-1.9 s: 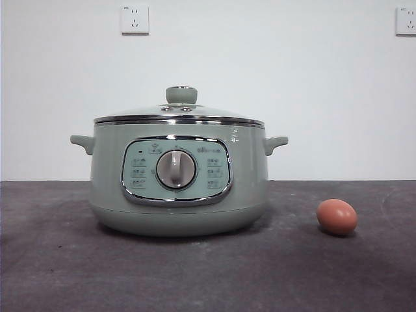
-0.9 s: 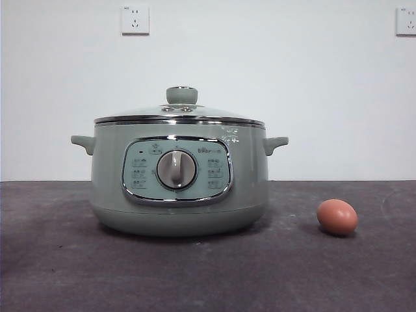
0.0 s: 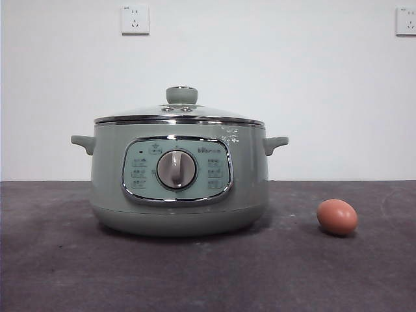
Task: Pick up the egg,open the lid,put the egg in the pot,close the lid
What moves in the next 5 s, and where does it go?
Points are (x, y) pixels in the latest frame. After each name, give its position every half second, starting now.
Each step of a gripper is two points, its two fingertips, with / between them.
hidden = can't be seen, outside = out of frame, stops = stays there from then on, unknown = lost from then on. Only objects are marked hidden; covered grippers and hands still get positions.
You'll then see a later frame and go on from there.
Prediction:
brown egg: (337, 217) (337, 217) (337, 217) (338, 217) (346, 179) (368, 54) (392, 15) (400, 0) (400, 0) (396, 1) (292, 40)
glass pot lid with green knob: (180, 110) (180, 110) (180, 110) (180, 110) (180, 110) (180, 110) (180, 110) (180, 110) (180, 110) (169, 84) (94, 0)
left gripper: outside outside outside outside outside (26, 39)/(53, 27) (126, 82)/(165, 69) (163, 103)/(205, 95) (166, 104)/(199, 100) (157, 71)/(187, 66) outside
right gripper: outside (344, 124)/(407, 144) (313, 199)/(372, 203) (315, 225)/(358, 227) (323, 183)/(363, 180) (337, 65)/(380, 68) outside outside outside outside (271, 35)/(308, 44)

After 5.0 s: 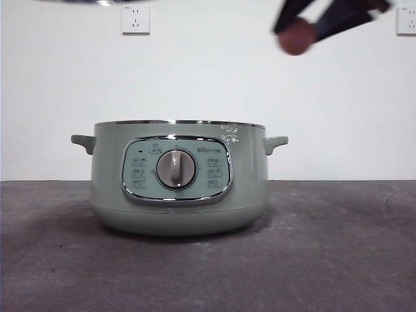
brown egg: (296, 36) (190, 113) hidden hidden hidden hidden hidden hidden hidden hidden hidden
glass pot lid with green knob: (94, 0) hidden hidden hidden (134, 40) (169, 92) (178, 106) (179, 107) (181, 111) stops
left gripper: outside outside outside outside outside (156, 77)/(188, 75) (165, 97)/(196, 95) (167, 98)/(197, 96) (168, 103)/(198, 101) (166, 100)/(198, 97) (157, 88)/(202, 77)
right gripper: (276, 32)/(312, 41) (173, 113)/(203, 115) (164, 174)/(194, 178) outside outside outside outside outside outside outside outside

